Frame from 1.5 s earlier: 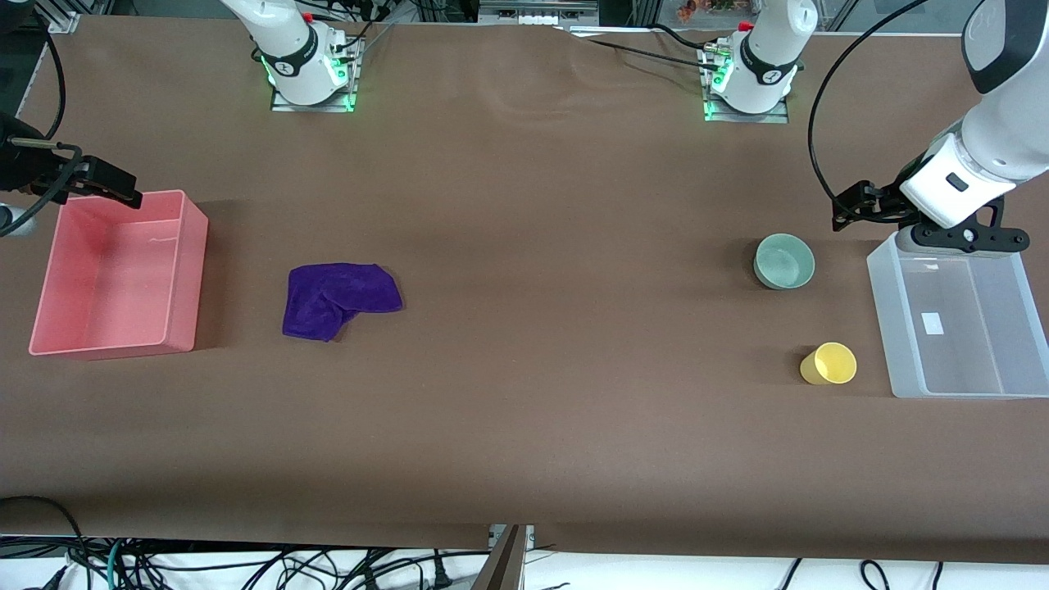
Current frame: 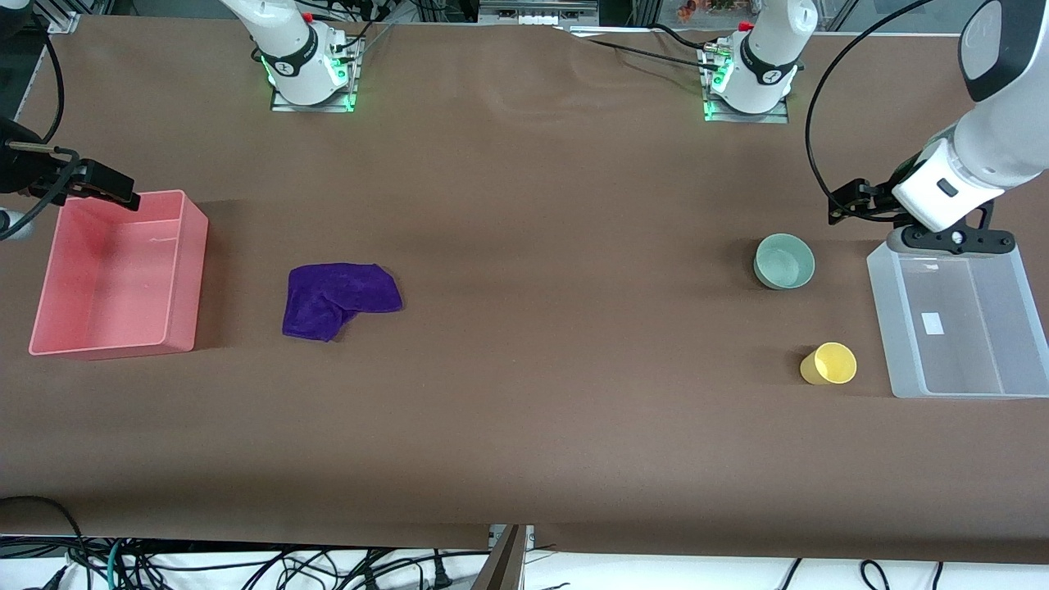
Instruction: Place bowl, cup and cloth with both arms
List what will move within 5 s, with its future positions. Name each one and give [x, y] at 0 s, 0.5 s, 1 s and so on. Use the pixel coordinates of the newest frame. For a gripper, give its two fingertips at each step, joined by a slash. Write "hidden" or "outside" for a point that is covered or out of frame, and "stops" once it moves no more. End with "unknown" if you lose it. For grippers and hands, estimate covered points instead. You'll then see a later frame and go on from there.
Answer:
purple cloth: [336, 298] [336, 298] [336, 298] [336, 298] [337, 298] [338, 300] [313, 298] [194, 274] [75, 230] [109, 244] [135, 261]
green bowl: [783, 261] [783, 261] [783, 261] [783, 261] [783, 260] [822, 259] [894, 264] [955, 285] [943, 308] stops
robot's left gripper: [832, 218]/[891, 223] [821, 251]/[871, 250] [801, 269]/[846, 269] [790, 265]/[821, 271] [801, 266]/[803, 267] [828, 261]/[829, 261] [935, 271]/[937, 272] [987, 302]/[988, 303] [965, 319]/[979, 326] [973, 337]/[1022, 364] [859, 350]/[904, 382]
robot's right gripper: [63, 193]/[131, 198] [84, 212]/[150, 216] [181, 269]/[234, 270] [267, 299]/[311, 299] [290, 294]/[331, 293] [310, 296]/[334, 296] [303, 298]/[308, 298] [158, 256]/[165, 255] [38, 219]/[45, 217] [93, 246]/[100, 244] [83, 245]/[111, 238]

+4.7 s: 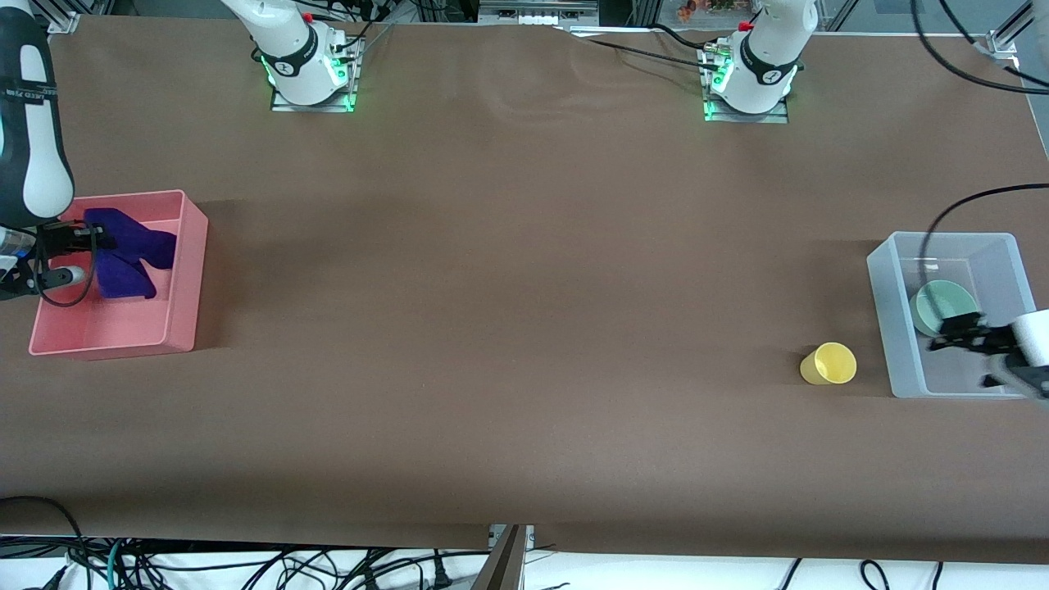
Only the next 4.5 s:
purple cloth: [125, 251] [145, 270] stops
yellow cup: [828, 364] [828, 364] [827, 364] [836, 358] [897, 322] [964, 286] [959, 290] [953, 300] stops
robot's left gripper: [931, 346]/[980, 378] [841, 346]/[882, 375] [831, 366]/[865, 389] [842, 375]/[846, 378] [922, 331]/[924, 333] [984, 295]/[985, 296] [983, 304]/[984, 305] [971, 295]/[992, 315] [951, 282]/[1001, 314] [860, 256]/[917, 275]
robot's right gripper: [98, 243]/[108, 240] [55, 241]/[101, 227] [87, 237]/[147, 222] [16, 236]/[94, 225] [27, 210]/[102, 205] [32, 214]/[105, 209] [37, 212]/[109, 207] [40, 212]/[112, 206] [48, 213]/[121, 206] [55, 214]/[128, 206]

